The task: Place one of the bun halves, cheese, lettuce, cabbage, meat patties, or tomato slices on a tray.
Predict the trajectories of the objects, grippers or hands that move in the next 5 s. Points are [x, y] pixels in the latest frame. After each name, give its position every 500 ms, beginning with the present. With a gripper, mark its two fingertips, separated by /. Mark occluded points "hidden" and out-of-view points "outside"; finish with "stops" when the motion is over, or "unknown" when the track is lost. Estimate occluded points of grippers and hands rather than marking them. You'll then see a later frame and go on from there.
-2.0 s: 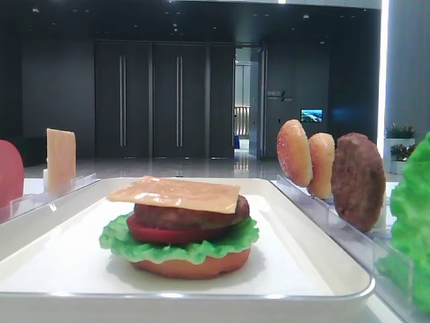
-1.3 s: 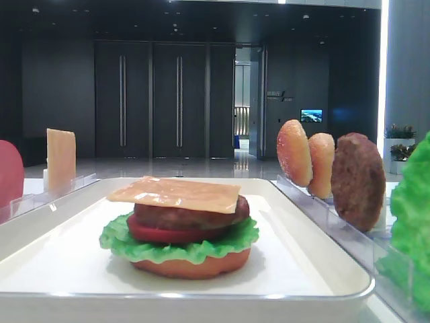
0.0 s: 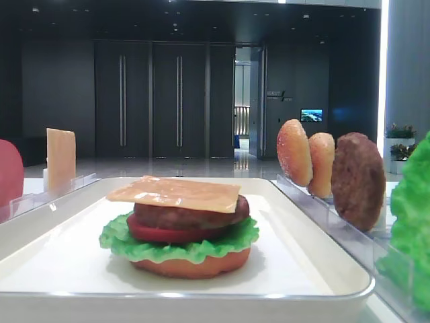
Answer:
robot's right gripper: outside outside [426, 31]/outside [417, 49]/outside [380, 51]/[411, 52] [317, 40]/[345, 44] [275, 39]/[302, 44] [271, 88]/[305, 91] [274, 120]/[309, 121] [275, 133]/[309, 133] [268, 132]/[300, 135]

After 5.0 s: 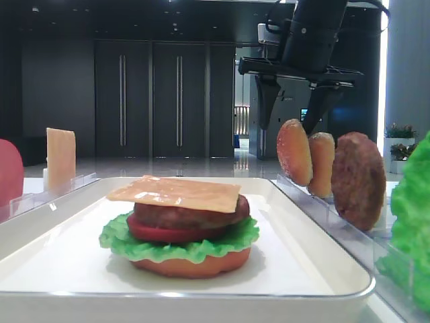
sesame top bun: [294, 153] [294, 153] [294, 153] [293, 149] [287, 132] [280, 115] [261, 93] [233, 59] [210, 36] [192, 46] [193, 77]
robot's right gripper: [268, 132]/[300, 135] [267, 131]/[296, 134] [269, 132]/[295, 134] [274, 146]/[295, 147] [278, 146]/[293, 147] [270, 116]/[285, 119] [254, 82]/[271, 89] [226, 38]/[242, 50] outside/[208, 11] [188, 18]/[201, 46] [188, 54]/[200, 80]

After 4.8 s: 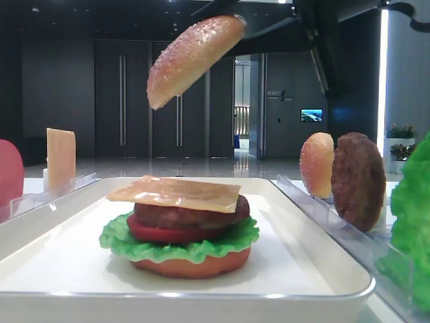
sesame top bun: [194, 61] [191, 102] [187, 129] [178, 132] [174, 142] [172, 144] [183, 154] [194, 165] [205, 176] stops
robot's right gripper: [192, 27]/[204, 55] [185, 92]/[198, 117] [185, 95]/[198, 121] [173, 100]/[187, 125] [170, 113]/[184, 137] [168, 114]/[182, 139] [177, 134]/[199, 165] [180, 139]/[214, 183] [192, 146]/[235, 191] [198, 152]/[242, 194] [208, 138]/[254, 178]

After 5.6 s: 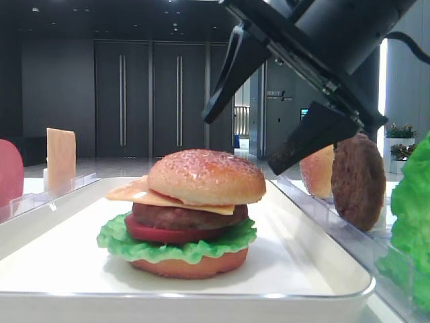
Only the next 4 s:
robot's right gripper: [210, 132]/[260, 168] [246, 75]/[297, 106] [347, 40]/[396, 48] outside outside outside outside outside outside

